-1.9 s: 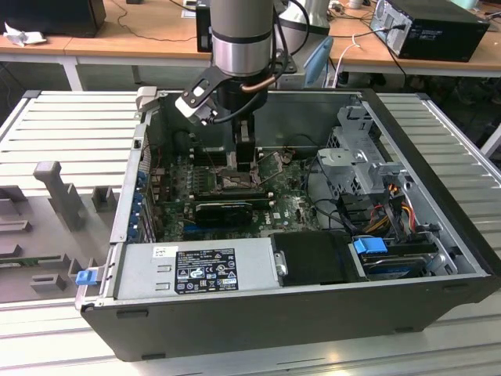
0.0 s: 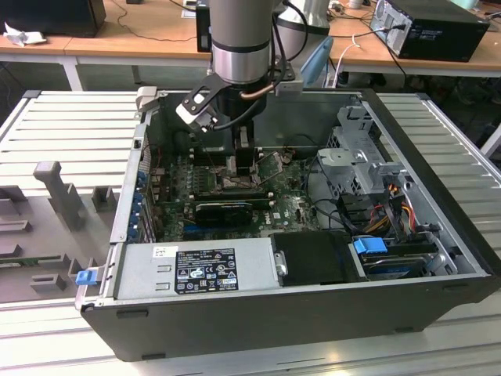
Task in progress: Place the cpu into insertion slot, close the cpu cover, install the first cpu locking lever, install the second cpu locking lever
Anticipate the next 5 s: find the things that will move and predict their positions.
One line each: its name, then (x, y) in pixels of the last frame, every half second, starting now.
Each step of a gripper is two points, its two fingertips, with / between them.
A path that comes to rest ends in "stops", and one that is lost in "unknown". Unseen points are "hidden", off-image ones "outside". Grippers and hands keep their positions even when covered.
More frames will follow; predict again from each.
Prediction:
gripper: (243, 176)/(241, 160) (242, 177)/(240, 161) (242, 180)/(239, 164) (241, 182)/(238, 166) (237, 183)/(235, 168) (237, 185)/(235, 170) (237, 187)/(235, 171) (237, 189)/(235, 173) (237, 189)/(235, 173) (237, 190)/(235, 171) (237, 184)/(236, 171)

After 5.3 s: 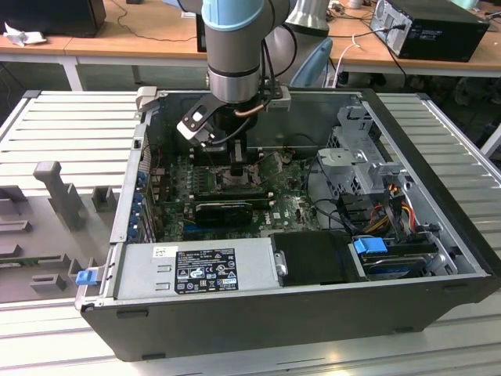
gripper: (237, 177)/(237, 175) (237, 176)/(237, 175) (237, 173)/(237, 173) (241, 171)/(241, 171) (242, 168)/(242, 168) (243, 163)/(243, 163) (244, 155)/(244, 155) (250, 155)/(250, 155) (256, 155)/(256, 154) (261, 154)/(261, 154) (264, 154)/(264, 154)

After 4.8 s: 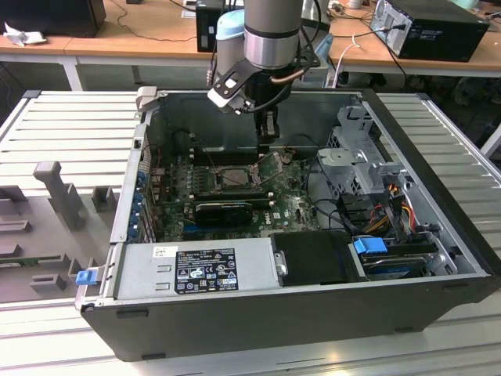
gripper: (263, 154)/(263, 154) (267, 154)/(267, 154) (272, 154)/(272, 154) (275, 154)/(275, 154) (280, 154)/(279, 154) (283, 155)/(283, 155) (288, 157)/(288, 157) (290, 162)/(290, 162) (288, 164)/(288, 164) (281, 164)/(281, 164) (277, 165)/(277, 164)

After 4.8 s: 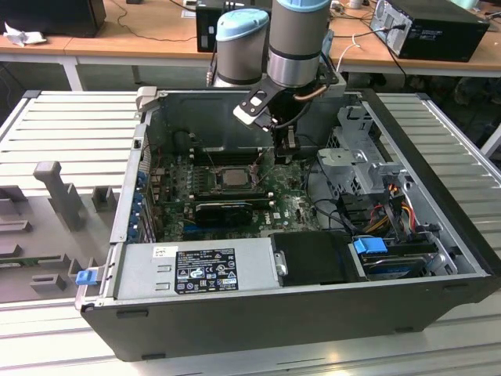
metal CPU cover frame: (264, 165) (260, 164) (256, 164) (251, 166) (239, 175) stops
gripper: (279, 164)/(279, 164) (272, 165)/(272, 164) (266, 165)/(266, 165) (260, 165)/(260, 165) (255, 167)/(255, 167) (249, 171)/(249, 170) (243, 171)/(243, 171) (240, 171)/(240, 171) (237, 171)/(237, 171) stops

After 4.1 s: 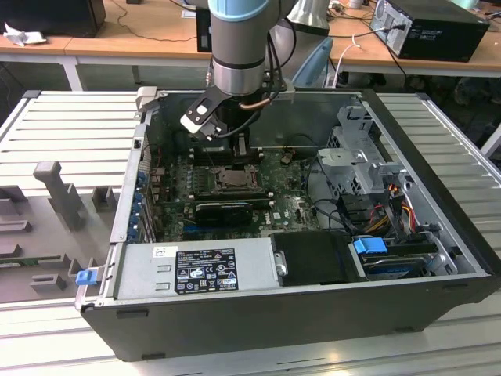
gripper: (237, 171)/(237, 171) (237, 170)/(237, 169) (238, 166)/(238, 166) (238, 157)/(238, 157) (238, 154)/(238, 154) stops

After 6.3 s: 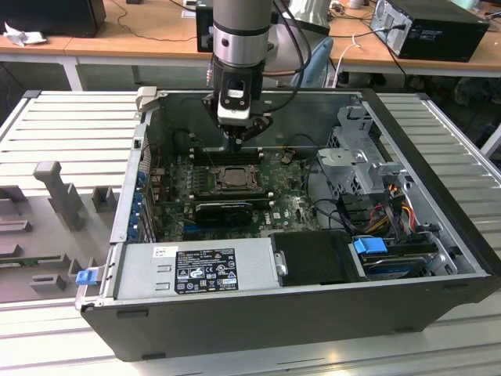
gripper: (234, 153)/(234, 153) (234, 153)/(234, 153) (234, 153)/(234, 153) (234, 153)/(233, 153) (233, 153)/(233, 153) (233, 153)/(233, 153) (233, 153)/(233, 153) (233, 153)/(232, 153) (232, 153)/(232, 153) (230, 153)/(230, 153) (219, 154)/(219, 154)

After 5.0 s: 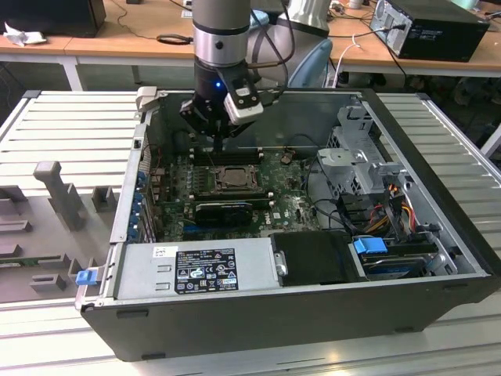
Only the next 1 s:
gripper: (219, 154)/(219, 154) (206, 154)/(205, 154) (200, 154)/(200, 154)

